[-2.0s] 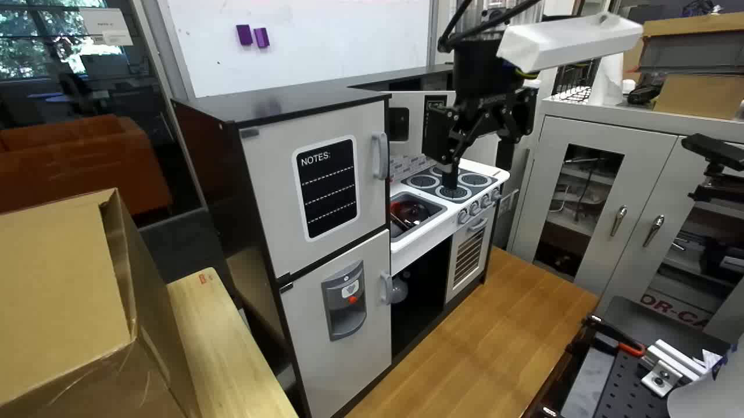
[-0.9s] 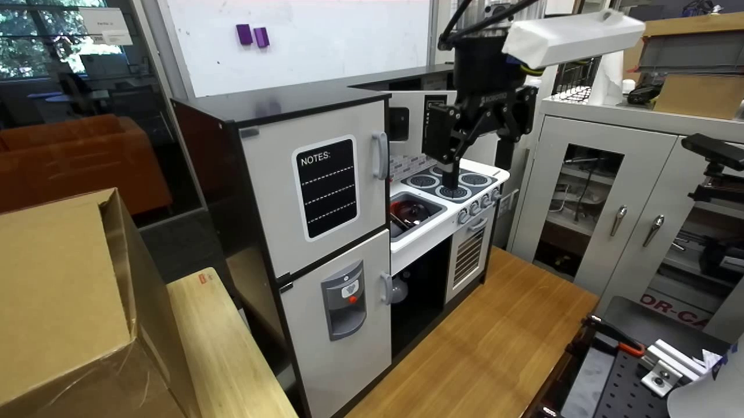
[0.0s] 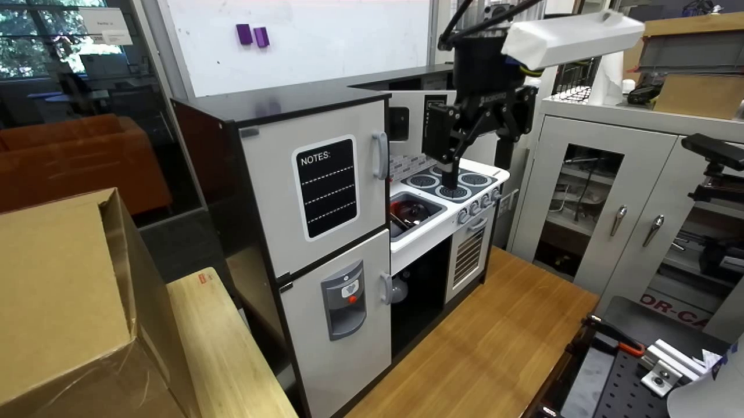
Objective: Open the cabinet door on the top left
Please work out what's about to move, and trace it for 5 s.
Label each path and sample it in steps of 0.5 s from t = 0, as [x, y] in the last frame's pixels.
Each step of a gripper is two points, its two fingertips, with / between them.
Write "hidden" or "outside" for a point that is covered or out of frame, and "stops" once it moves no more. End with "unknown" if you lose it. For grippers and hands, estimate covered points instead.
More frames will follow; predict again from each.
gripper: [498, 166]/[451, 185] [471, 156]/[426, 173] [457, 169]/[414, 186] [458, 172]/[417, 189] [456, 171]/[416, 187] [431, 140]/[393, 154] [436, 146]/[398, 161] [432, 141]/[394, 155] [424, 139]/[385, 149] stops

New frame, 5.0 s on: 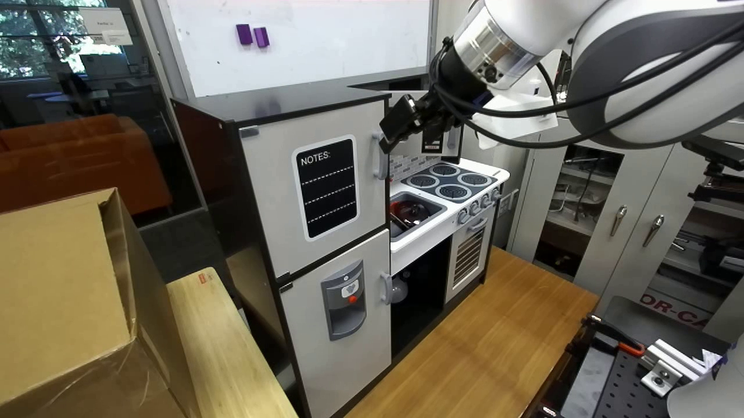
gripper: [424, 138]/[386, 148] [413, 134]/[375, 142] [403, 144]/[366, 153] [398, 147]/[363, 156] [398, 155]/[364, 165] [396, 145]/[363, 157] [394, 148]/[363, 160] [381, 154]/[363, 161] [382, 154]/[363, 161] [381, 157]/[375, 159] [381, 157]/[375, 159]

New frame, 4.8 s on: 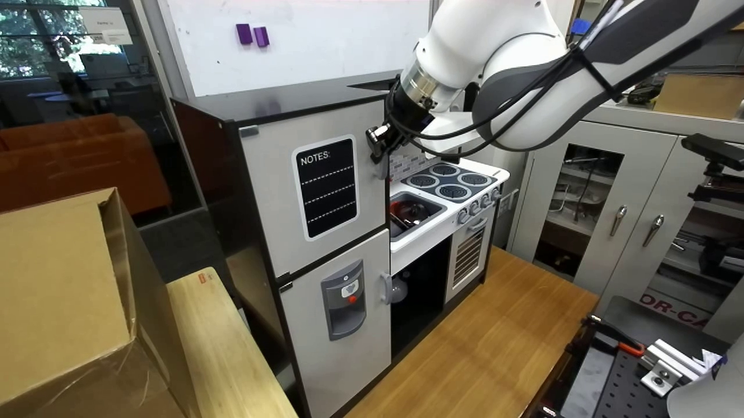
grey cabinet door with NOTES chalkboard: [322, 181] [325, 184] [335, 192] [344, 202] [346, 216] [343, 226] stops
gripper: [381, 157]/[375, 159] [388, 161]/[382, 163] [409, 177]/[401, 180] [414, 199]/[407, 203] [412, 217]/[404, 223] [407, 190]/[402, 195] [416, 157]/[405, 168] [418, 155]/[405, 168] [478, 106]/[464, 116] [514, 122]/[496, 140] [537, 142]/[502, 164]

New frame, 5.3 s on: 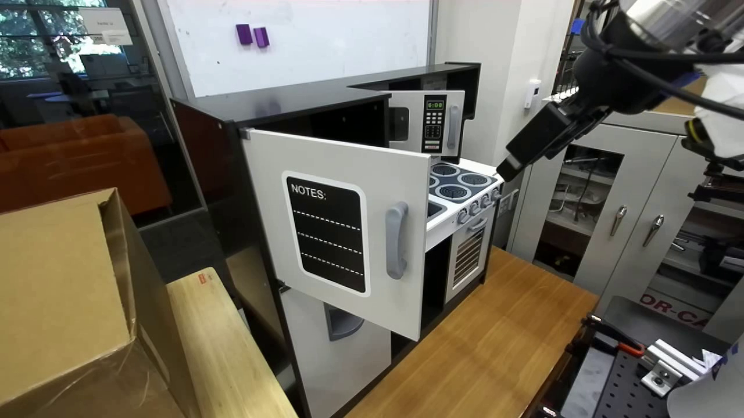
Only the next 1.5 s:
gripper: [542, 151]/[505, 172] [560, 183]/[517, 205] [562, 196]/[515, 215] [540, 186]/[491, 198]

